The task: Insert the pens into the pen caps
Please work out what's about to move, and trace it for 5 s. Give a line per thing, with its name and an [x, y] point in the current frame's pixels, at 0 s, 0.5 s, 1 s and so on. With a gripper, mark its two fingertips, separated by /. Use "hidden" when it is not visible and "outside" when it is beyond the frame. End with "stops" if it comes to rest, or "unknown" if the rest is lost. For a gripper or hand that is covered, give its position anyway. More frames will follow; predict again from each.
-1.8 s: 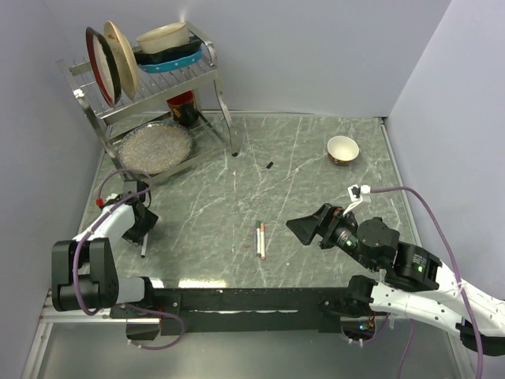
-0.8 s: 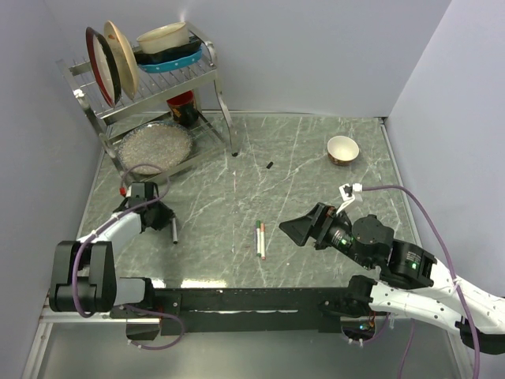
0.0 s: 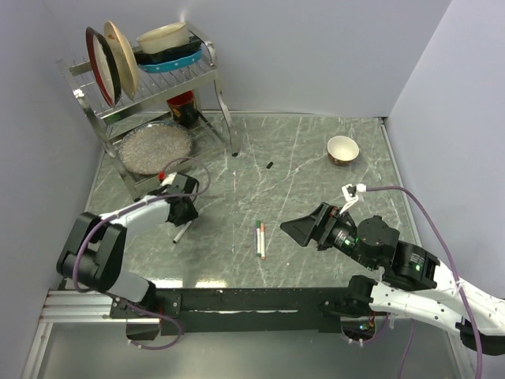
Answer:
white marker pen: [185, 229] [192, 231] [193, 230] [196, 230] [212, 234] [227, 228] [243, 221] [246, 221] [259, 221] [286, 219] [302, 215]
robot's left gripper: [185, 222]/[192, 219] [190, 221]/[192, 220] [190, 223]/[196, 221] [192, 226]/[196, 225] [209, 229]/[209, 229] [238, 214]/[238, 214] [245, 210]/[245, 210] [247, 211]/[247, 211] [244, 210]/[250, 207] [250, 174]/[265, 172] [258, 162]/[271, 162]
robot's right gripper: [281, 224]/[297, 225] [288, 222]/[302, 224] [288, 224]/[302, 225] [287, 224]/[301, 226] [263, 235]/[279, 233] [255, 236]/[266, 234] [243, 236]/[250, 235] [239, 231]/[243, 231] [246, 230]/[246, 230] [285, 224]/[285, 224] [294, 221]/[295, 221]

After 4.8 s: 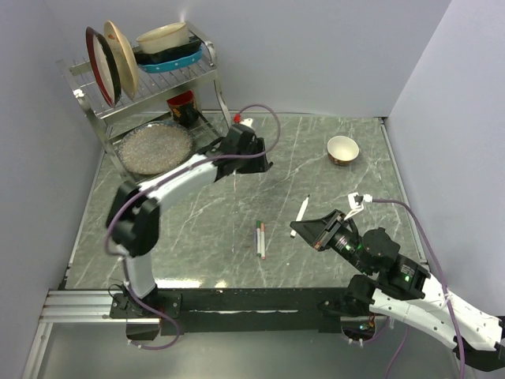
white marker pen: [300, 216] [303, 214] [307, 211] [310, 208] [311, 209] [300, 216] [299, 217] [299, 218] [290, 223] [269, 233] [256, 239]
small black pen cap: [270, 165] hidden hidden hidden hidden [215, 221] [213, 224] [214, 224] [220, 227] [237, 216] [248, 208]
robot's left gripper: [253, 168]/[267, 167] [260, 165]/[271, 165] [262, 163]/[271, 163] [266, 165]/[270, 166] [250, 180]/[250, 180] [215, 220]/[215, 220] [209, 225]/[216, 225] [212, 223]/[216, 223] [216, 223]/[216, 223] [239, 209]/[239, 209] [248, 202]/[248, 202]
robot's right gripper: [291, 222]/[292, 223] [298, 215]/[299, 215] [300, 215]/[301, 215] [301, 214]/[302, 214] [302, 215]/[303, 215] [291, 222]/[292, 222] [291, 225]/[292, 225] [290, 225]/[291, 225] [284, 227]/[285, 227] [263, 242]/[264, 242] [251, 248]/[252, 248]

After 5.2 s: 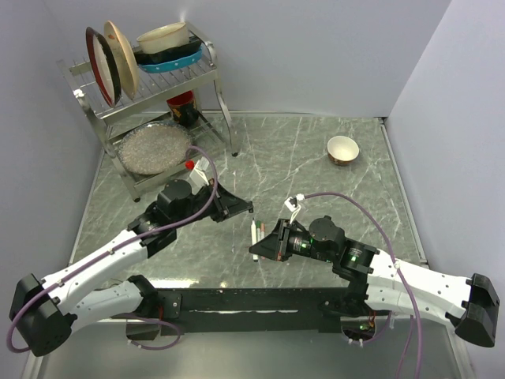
white marker pen: [254, 239] [254, 239] [256, 237] [260, 237] [260, 233] [260, 229] [260, 225] [259, 224] [261, 225] [258, 230] [257, 230]
small black pen cap: [251, 208] [253, 209] [255, 212] [259, 215] [259, 210] [258, 205] [258, 201] [257, 201] [259, 202] [256, 208] [254, 208]
robot's left gripper: [251, 205]/[251, 205] [254, 207]/[254, 207] [255, 209]/[255, 209] [260, 213]/[260, 213] [258, 213]/[262, 214] [263, 217]/[266, 218] [264, 215]/[264, 215] [264, 215]/[264, 215] [260, 209]/[265, 213] [257, 199]/[263, 204] [261, 201]/[262, 202]
robot's right gripper: [250, 249]/[251, 249] [250, 248]/[251, 248] [251, 246]/[252, 246] [256, 244]/[256, 244] [256, 238]/[256, 237] [255, 236]/[255, 236] [252, 238]/[255, 234] [250, 236]/[250, 235] [252, 238]/[253, 237] [250, 244]/[250, 243] [249, 244]/[249, 243]

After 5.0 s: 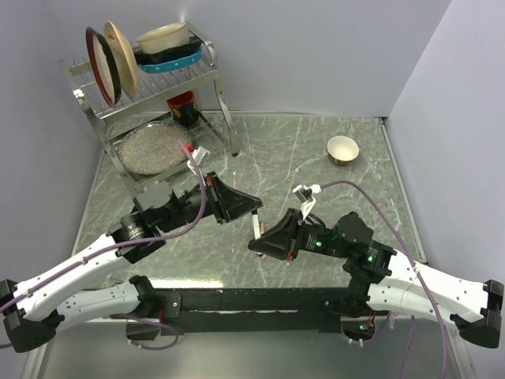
white marker pen: [256, 230] [254, 219] [254, 217] [253, 215] [253, 215] [255, 216] [257, 219] [258, 222] [259, 219] [256, 221] [252, 217]
small black pen cap: [254, 208] [252, 195] [247, 193] [245, 193] [243, 193] [246, 195] [247, 197] [246, 201] [249, 196] [246, 198] [241, 195]
robot's left gripper: [261, 201]/[262, 201] [261, 190]/[261, 190] [254, 188]/[254, 188] [252, 188]/[252, 188] [255, 184]/[255, 184] [257, 191]/[257, 191] [260, 193]/[260, 193] [258, 200]/[258, 201] [261, 195]/[261, 195] [261, 194]/[261, 194] [250, 197]/[251, 197]
robot's right gripper: [249, 244]/[249, 243] [245, 231]/[245, 230] [246, 228]/[246, 227] [248, 224]/[248, 223] [248, 220]/[249, 219] [251, 224]/[251, 223] [248, 226]/[248, 225] [251, 230]/[250, 229] [251, 226]/[250, 225] [250, 225]/[249, 224] [245, 228]/[244, 227]

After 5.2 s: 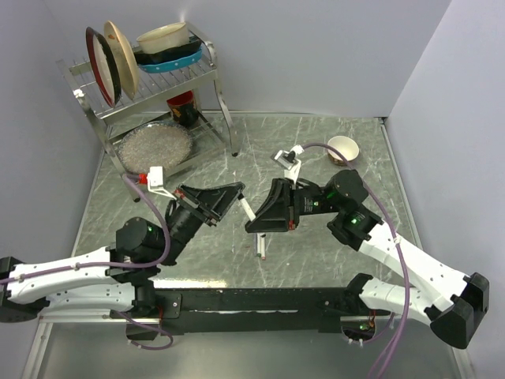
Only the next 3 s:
white marker pen: [251, 215] [243, 216] [241, 233] [245, 244] [244, 245] [241, 245] [240, 245]
small black pen cap: [239, 194] [240, 197] [242, 215] [248, 228] [247, 230] [244, 229] [243, 229]
robot's left gripper: [248, 190]/[248, 190] [250, 193]/[250, 193] [245, 215]/[246, 215] [244, 226]/[248, 226] [233, 190]/[256, 193] [215, 197]/[234, 208] [214, 198]/[232, 210]
robot's right gripper: [245, 222]/[244, 221] [272, 219]/[274, 213] [283, 226]/[290, 221] [282, 225]/[291, 221] [291, 221]/[306, 218] [307, 212]/[325, 215] [306, 213]/[324, 216]

